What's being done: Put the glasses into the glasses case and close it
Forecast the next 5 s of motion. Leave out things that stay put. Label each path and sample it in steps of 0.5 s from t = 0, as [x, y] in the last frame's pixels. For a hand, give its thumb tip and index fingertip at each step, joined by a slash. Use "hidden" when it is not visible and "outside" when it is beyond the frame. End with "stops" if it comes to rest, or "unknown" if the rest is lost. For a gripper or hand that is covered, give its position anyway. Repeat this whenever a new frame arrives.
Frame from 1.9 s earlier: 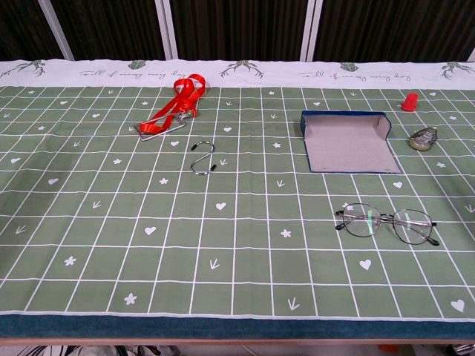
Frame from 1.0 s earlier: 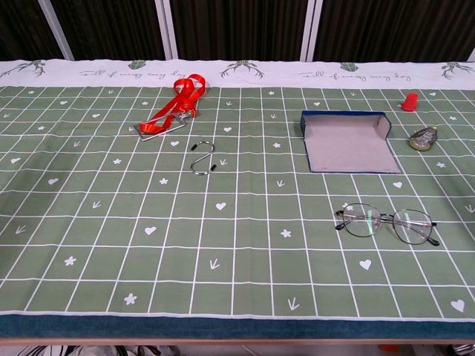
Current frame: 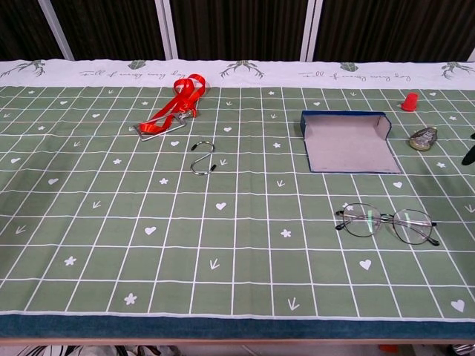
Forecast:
black wire-frame glasses: [387, 224] [387, 224] [387, 224] [386, 222] [385, 221] [384, 221] [381, 220] [379, 202] [375, 148] [367, 134] [357, 130]
right robot hand: [474, 188]/[463, 163] [423, 212]/[415, 192] [391, 225]/[388, 210] [385, 221]/[384, 212] [380, 218]/[383, 212] [379, 217]/[382, 212] [376, 217]/[380, 211] [375, 198]/[379, 193] [373, 145]/[375, 140] [364, 130]/[366, 126] [353, 126]/[356, 122]

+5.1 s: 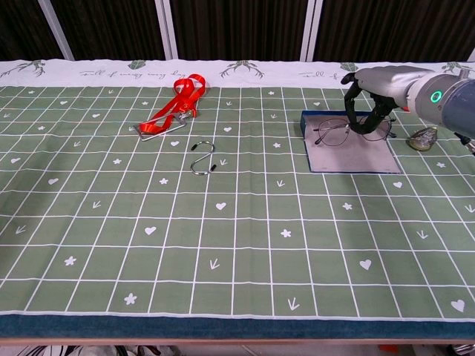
right robot hand: [351, 126]/[353, 122] [350, 122]/[352, 118] [350, 120]/[353, 116] [350, 124]/[350, 121] [353, 123]/[344, 106] [356, 123]/[341, 80] [387, 139]/[386, 125] [381, 136]/[383, 137] [370, 147]/[373, 146] [366, 148]/[369, 147] [365, 143]/[368, 143]

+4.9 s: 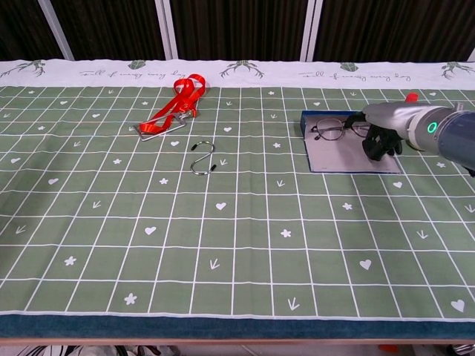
blue glasses case: [349, 142] [350, 141] [350, 141] [350, 141] [350, 141] [350, 141] [350, 141] [350, 140] [349, 132] stops
right robot hand: [364, 144]/[368, 144] [366, 141]/[369, 141] [369, 153]/[371, 145] [373, 169]/[366, 143] [370, 176]/[355, 140] [364, 174]/[351, 144] [361, 173]/[349, 144] [359, 172]/[347, 143] [358, 158]/[346, 142] [355, 142]/[343, 126] [353, 149]/[348, 136]

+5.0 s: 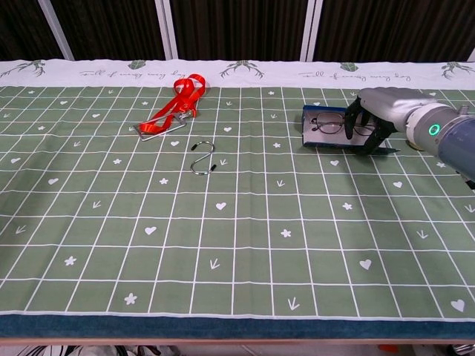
blue glasses case: [348, 131] [349, 131] [347, 131] [342, 132] [335, 130] [327, 128] [323, 126] [322, 129] stops
right robot hand: [353, 150]/[349, 137] [353, 146]/[351, 136] [351, 142]/[349, 132] [344, 132]/[340, 121] [337, 123]/[335, 116] [330, 118]/[328, 111] [326, 115]/[324, 108] [322, 120]/[311, 92] [328, 131]/[307, 87] [334, 137]/[311, 102] [329, 138]/[312, 113]

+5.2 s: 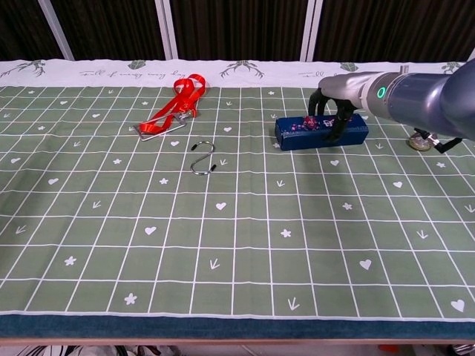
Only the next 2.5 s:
right robot hand: [325, 139]/[311, 116] [326, 139]/[312, 116] [341, 136]/[315, 89] [389, 128]/[359, 64] outside outside

